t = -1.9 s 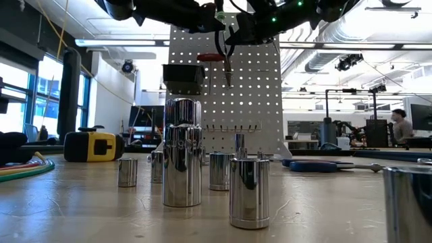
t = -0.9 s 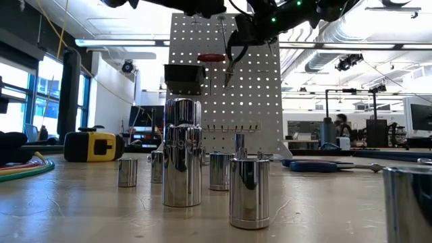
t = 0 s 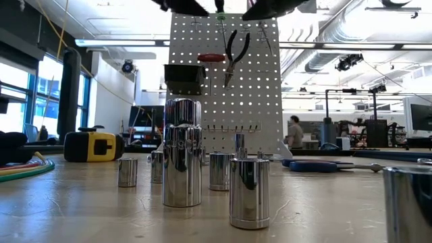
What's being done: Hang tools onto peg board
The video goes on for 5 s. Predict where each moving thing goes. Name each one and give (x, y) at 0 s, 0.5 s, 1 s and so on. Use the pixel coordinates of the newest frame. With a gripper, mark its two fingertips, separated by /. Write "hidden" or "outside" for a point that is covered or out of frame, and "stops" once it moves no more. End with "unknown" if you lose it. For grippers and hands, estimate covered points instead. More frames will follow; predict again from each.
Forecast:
black-handled needle-nose pliers: (235, 57) (235, 57) (234, 57) (233, 55) (231, 53) (228, 55) (221, 57) (221, 56) (218, 54) (216, 52) (213, 51)
grey pegboard: (224, 86) (224, 86) (224, 86) (224, 86) (224, 85) (221, 86) (215, 86) (213, 86) (211, 86) (209, 85) (206, 84)
robot's left gripper: (206, 15)/(207, 16) (200, 45)/(201, 45) (197, 53)/(198, 53) (197, 53)/(198, 53) (197, 53)/(198, 53) (197, 53)/(198, 53) (197, 53)/(198, 53) (196, 55)/(197, 55) (196, 55)/(197, 55) (196, 55)/(197, 55) (195, 59)/(196, 59)
robot's right gripper: (243, 19)/(248, 18) (250, 38)/(255, 38) (243, 46)/(248, 48) (242, 45)/(243, 45) (240, 42)/(241, 42) (240, 40)/(240, 40) (228, 48)/(229, 48) (227, 43)/(228, 43) (225, 40)/(226, 40) (223, 36)/(224, 37) (218, 36)/(218, 36)

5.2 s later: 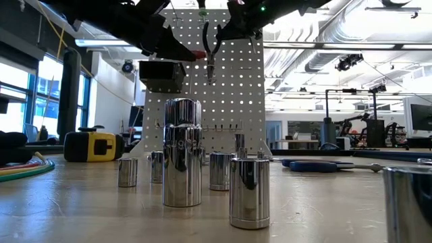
robot's left gripper: (194, 59)/(196, 59) (205, 61)/(207, 62) (210, 68)/(213, 70) (209, 71)/(211, 74) (203, 78)/(205, 81) (192, 82)/(194, 85) (184, 81)/(189, 86) (200, 82)/(202, 84) (226, 42)/(227, 48) (219, 64)/(220, 71) (214, 76)/(214, 80)

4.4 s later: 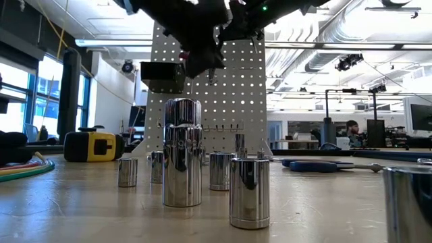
robot's left gripper: (222, 59)/(223, 66) (214, 72)/(215, 78) (212, 86)/(212, 87) (217, 80)/(217, 80) (225, 64)/(226, 65) (221, 68)/(223, 73) (214, 78)/(215, 83) (214, 80)/(215, 85) (217, 82)/(217, 87) (216, 83)/(216, 84) (215, 84)/(215, 84)

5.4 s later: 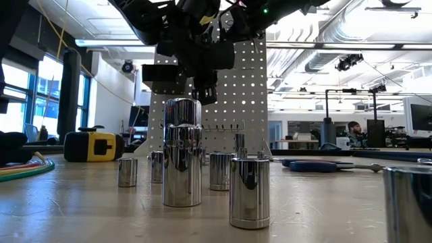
robot's left gripper: (214, 84)/(214, 84) (214, 84)/(214, 84) (213, 84)/(213, 84) (213, 84)/(213, 84) (212, 84)/(212, 84) (211, 84)/(211, 84) (213, 80)/(213, 80) (212, 75)/(212, 78) (214, 68)/(215, 76) (202, 58)/(203, 66) (185, 40)/(187, 45)
robot's right gripper: (221, 44)/(221, 44) (219, 41)/(219, 41) (218, 39)/(218, 39) (220, 45)/(221, 45) (216, 41)/(217, 41) (214, 35)/(214, 35) (218, 40)/(218, 41) (220, 47)/(221, 47) (221, 55)/(223, 55) (218, 52)/(220, 52) (216, 47)/(218, 48)

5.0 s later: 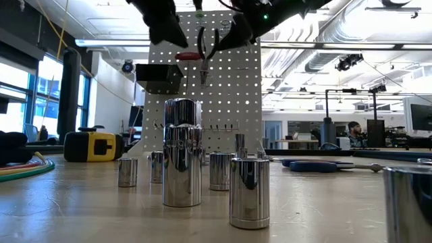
black-handled needle-nose pliers: (207, 55) (209, 55) (209, 54) (208, 50) (207, 45) (207, 40) (212, 35) (217, 31) (222, 34) (227, 37) (229, 45)
robot's left gripper: (185, 40)/(187, 45) (180, 35)/(181, 39) (179, 34)/(180, 39) (178, 37)/(178, 41) (179, 38)/(180, 42) (179, 39)/(179, 43) (179, 39)/(179, 43) (180, 40)/(180, 44) (184, 40)/(184, 43) stops
robot's right gripper: (216, 47)/(218, 48) (213, 40)/(215, 41) (214, 40)/(215, 40) (211, 33)/(212, 33) (208, 27)/(209, 27) (212, 22)/(212, 22) (212, 12)/(213, 12) (229, 15)/(229, 15) (235, 8)/(236, 8) (236, 15)/(236, 15) (235, 24)/(235, 23)

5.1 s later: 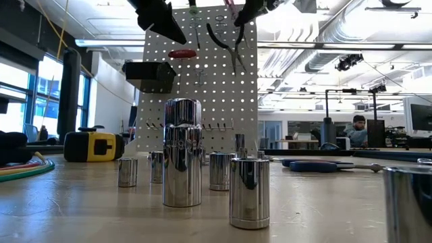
black-handled needle-nose pliers: (229, 47) (236, 52) (240, 52) (242, 52) (242, 52) (242, 52) (242, 52) (241, 53) (241, 58) (241, 64) (241, 70)
robot's left gripper: (184, 39)/(185, 42) (184, 39)/(185, 42) (185, 40)/(186, 42) (185, 40)/(186, 42) (186, 40)/(186, 42) (214, 35)/(216, 38) (222, 36)/(226, 38) (231, 33)/(236, 34) (235, 32)/(239, 33) (224, 48)/(225, 50) (233, 96)/(232, 97)
robot's right gripper: (237, 25)/(237, 25) (245, 34)/(246, 33) (249, 39)/(252, 37) (248, 36)/(252, 34) (261, 19)/(265, 17) (271, 42)/(274, 40) (256, 41)/(261, 39) (248, 33)/(253, 32) (252, 28)/(257, 26) (271, 48)/(274, 48) (311, 112)/(306, 116)

